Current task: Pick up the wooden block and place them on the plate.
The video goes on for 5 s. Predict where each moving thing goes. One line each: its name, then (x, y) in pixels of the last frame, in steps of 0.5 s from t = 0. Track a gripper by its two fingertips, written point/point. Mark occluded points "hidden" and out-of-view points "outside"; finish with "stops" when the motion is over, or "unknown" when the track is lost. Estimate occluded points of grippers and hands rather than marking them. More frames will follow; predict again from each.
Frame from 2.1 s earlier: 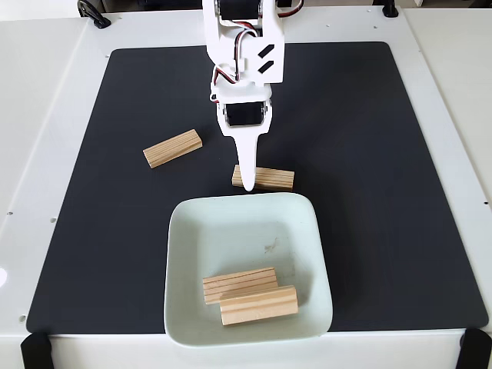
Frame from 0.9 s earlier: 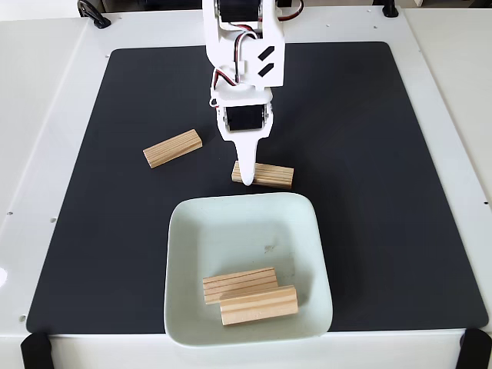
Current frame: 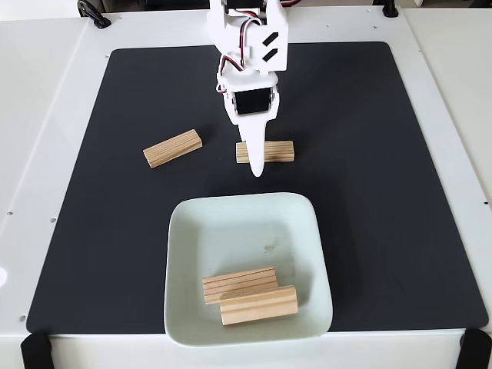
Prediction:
wooden block: (265, 152) (265, 152) (265, 152) (265, 152) (267, 146) (270, 134) (268, 153) (251, 214) (251, 242) (251, 256) (251, 269)
gripper: (249, 140)/(256, 167) (254, 134)/(263, 161) (263, 133)/(270, 160) (264, 133)/(269, 161) (264, 133)/(265, 142) (269, 129)/(271, 137) (256, 150)/(257, 156) (248, 211)/(247, 218) (248, 239)/(248, 246) (248, 240)/(248, 246) (248, 240)/(248, 262)

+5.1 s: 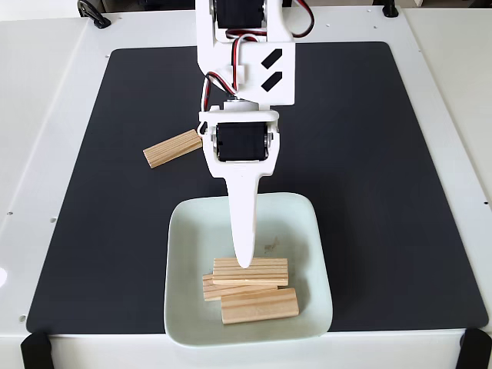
wooden block: (173, 148) (173, 148) (173, 148) (173, 148) (173, 148) (173, 148) (172, 148) (171, 146) (169, 145) (183, 120) (213, 151)
gripper: (248, 240)/(248, 264) (242, 229)/(242, 233) (232, 131)/(232, 131) (165, 95)/(165, 95) (140, 127)/(144, 132) (158, 127)/(176, 148) (167, 140)/(186, 161) (162, 145)/(180, 167) (161, 145)/(167, 152) (169, 126)/(176, 132) (229, 106)/(235, 109)

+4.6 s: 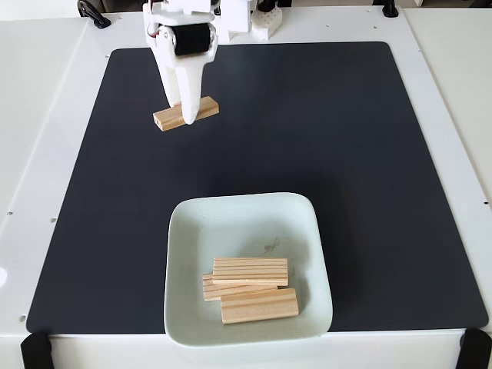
wooden block: (186, 114) (220, 160) (255, 207) (261, 223) (261, 245) (259, 250) stops
gripper: (178, 115)/(184, 121) (245, 115)/(250, 118) (256, 203)/(258, 210) (257, 224)/(258, 231) (257, 224)/(259, 236) (257, 223)/(262, 254) (256, 197)/(256, 197) (254, 127)/(254, 127) (256, 34)/(256, 33) (253, 37)/(253, 37) (250, 75)/(250, 75)

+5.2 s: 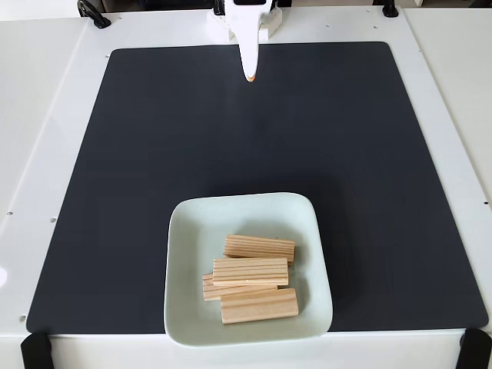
gripper: (250, 83)/(250, 83) (234, 85)/(234, 85) stops

